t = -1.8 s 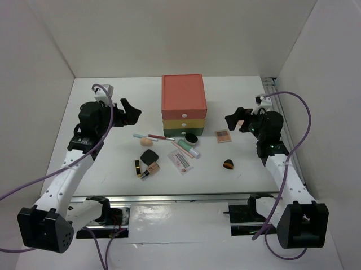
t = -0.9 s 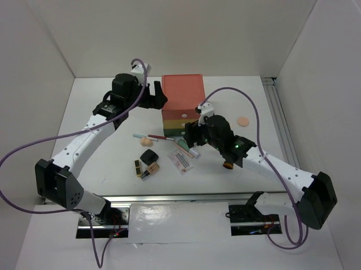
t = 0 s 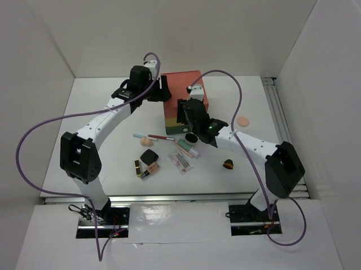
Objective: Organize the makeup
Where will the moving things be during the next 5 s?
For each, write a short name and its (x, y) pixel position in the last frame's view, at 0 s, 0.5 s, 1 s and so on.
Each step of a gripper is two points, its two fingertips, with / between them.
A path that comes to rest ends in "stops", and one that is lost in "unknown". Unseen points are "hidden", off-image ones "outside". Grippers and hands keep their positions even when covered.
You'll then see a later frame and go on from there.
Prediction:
red, yellow and green drawer organizer: (185, 102) (185, 94) (185, 92) (187, 94) stops
robot's left gripper: (159, 94)/(171, 95) (166, 88)/(170, 89) (166, 86)/(170, 86) (166, 86)/(169, 85) (154, 83)/(171, 83) (138, 108)/(156, 108) (136, 153)/(153, 153) (135, 155)/(152, 153) (132, 155)/(150, 153) (132, 150)/(150, 146) (134, 147)/(152, 143)
robot's right gripper: (179, 111)/(191, 110) (188, 102)/(193, 102) (190, 104)/(193, 104) (195, 120)/(198, 120) (190, 129)/(208, 125) (208, 140)/(228, 139) (220, 155)/(238, 159) (225, 163)/(238, 168) (222, 154)/(230, 157) (205, 98)/(214, 98) (187, 98)/(205, 95)

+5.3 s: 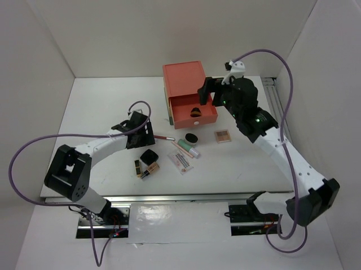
beige egg-shaped sponge: hidden hidden (149, 129) (173, 101) hidden hidden (179, 119) stops
dark red lip gloss tube: (161, 137) (162, 136) (163, 132) (164, 128) (164, 125) stops
robot's left gripper: (136, 145)/(152, 142) (142, 142)/(149, 140) (144, 130)/(147, 130) (179, 103)/(183, 105) (180, 104)/(196, 110) (142, 128)/(161, 128) (122, 158)/(140, 152) (123, 160)/(141, 155) (125, 157)/(144, 151) (125, 156)/(144, 150) (124, 155)/(142, 149)
robot's right gripper: (199, 90)/(219, 88) (215, 100)/(236, 101) (221, 106)/(242, 107) (222, 109)/(244, 111) (223, 110)/(244, 111) (191, 130)/(208, 117) (166, 176)/(177, 157) (209, 156)/(228, 155) (249, 137)/(263, 148) (241, 113)/(251, 119) (235, 117)/(245, 121)

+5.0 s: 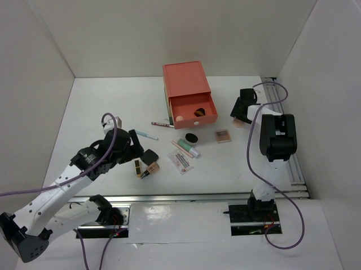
round peach powder puff: (239, 122) (239, 126) (214, 106) (190, 106) (185, 111) (182, 115) stops
robot's left gripper: (124, 155)/(142, 149) (123, 155)/(142, 149) (128, 154)/(147, 150) (144, 156)/(162, 154) (166, 168)/(184, 163) (176, 170)/(193, 162) (174, 172)/(190, 163) (175, 167)/(190, 159) (171, 170)/(185, 164) (170, 175)/(184, 170) (180, 175)/(196, 178)
robot's right gripper: (235, 117)/(245, 121) (241, 123)/(241, 123) (214, 84)/(214, 84) (183, 107)/(201, 101) (202, 93)/(223, 90) (211, 100)/(233, 99) (214, 101)/(236, 100) (215, 101)/(236, 100) (221, 102)/(242, 101) (222, 103)/(244, 103) (231, 106)/(253, 107)

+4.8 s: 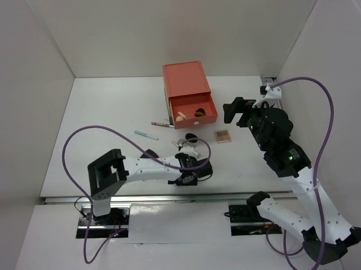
red, yellow and green drawer organizer: (189, 95) (189, 95) (189, 95) (189, 95) (189, 95) (189, 95) (189, 95) (189, 95) (189, 92) (188, 89) (188, 88)
beige egg-shaped sponge: (179, 119) (179, 119) (179, 119) (179, 119) (179, 119) (179, 119) (179, 119) (180, 118) (177, 109) hidden hidden
round peach powder puff: (182, 115) (182, 115) (182, 115) (182, 115) (182, 115) (182, 115) (182, 115) (182, 115) (180, 106) hidden hidden
clear false eyelash pack: hidden (213, 151) (207, 109) (201, 108) (196, 108) (194, 109) (194, 109) (194, 108) (193, 102) hidden hidden
robot's left gripper: (174, 180)/(189, 181) (193, 160)/(207, 170) (195, 103)/(207, 113) (186, 97)/(196, 109) (184, 97)/(197, 110) (149, 76)/(165, 77) (156, 86)/(170, 82) (162, 85)/(173, 82) (167, 82)/(173, 80) stops
robot's right gripper: (225, 104)/(247, 104) (237, 108)/(259, 111) (234, 106)/(256, 109) (237, 104)/(259, 108) (237, 103)/(260, 108) (218, 108)/(239, 106) (205, 125)/(223, 120) (198, 129)/(209, 126) (194, 120)/(197, 119) (189, 101)/(193, 101) (186, 102)/(197, 101)

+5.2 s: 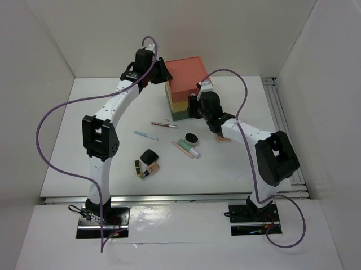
red, yellow and green drawer organizer: (188, 88) (188, 88) (188, 88) (189, 89) (190, 95) stops
robot's left gripper: (167, 79)/(172, 78) (167, 79)/(172, 78) (167, 79)/(171, 78) (168, 79)/(172, 78) (166, 80)/(173, 78) (155, 82)/(172, 78) (131, 122)/(148, 117) (123, 146)/(140, 140) (129, 154)/(146, 150) stops
robot's right gripper: (188, 108)/(199, 107) (189, 107)/(197, 106) (190, 106)/(193, 105) (192, 118)/(195, 117) (191, 132)/(197, 130) (186, 132)/(203, 124) (183, 155)/(193, 146) (186, 157)/(195, 150) (186, 157)/(195, 150) (185, 164)/(193, 157) (184, 158)/(191, 151)

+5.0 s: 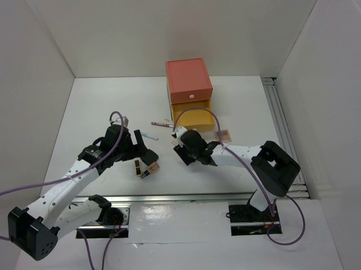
thin pink makeup stick: (182, 150) (180, 150) (173, 141) (179, 107) (190, 109) (188, 125) hidden hidden hidden hidden hidden
light blue makeup pen: (146, 135) (146, 135) (146, 135) (146, 135) (146, 135) (146, 135) (146, 135) hidden hidden (170, 98) (192, 89)
robot's left gripper: (129, 154)/(147, 150) (128, 154)/(146, 150) (127, 153)/(145, 148) (130, 146)/(146, 138) (133, 138)/(148, 130) (137, 138)/(150, 130) (139, 142)/(148, 134) (143, 137)/(148, 132) (142, 135)/(143, 134) (169, 87)/(171, 88) (197, 102)/(198, 103)
robot's right gripper: (184, 158)/(191, 151) (185, 157)/(185, 156) (177, 149)/(178, 148) (186, 114)/(187, 113) (198, 113)/(200, 111) (198, 116)/(203, 108) (206, 96)/(218, 89) (210, 102)/(222, 96) (216, 99)/(232, 94) (235, 103)/(258, 108) (243, 107)/(266, 114)

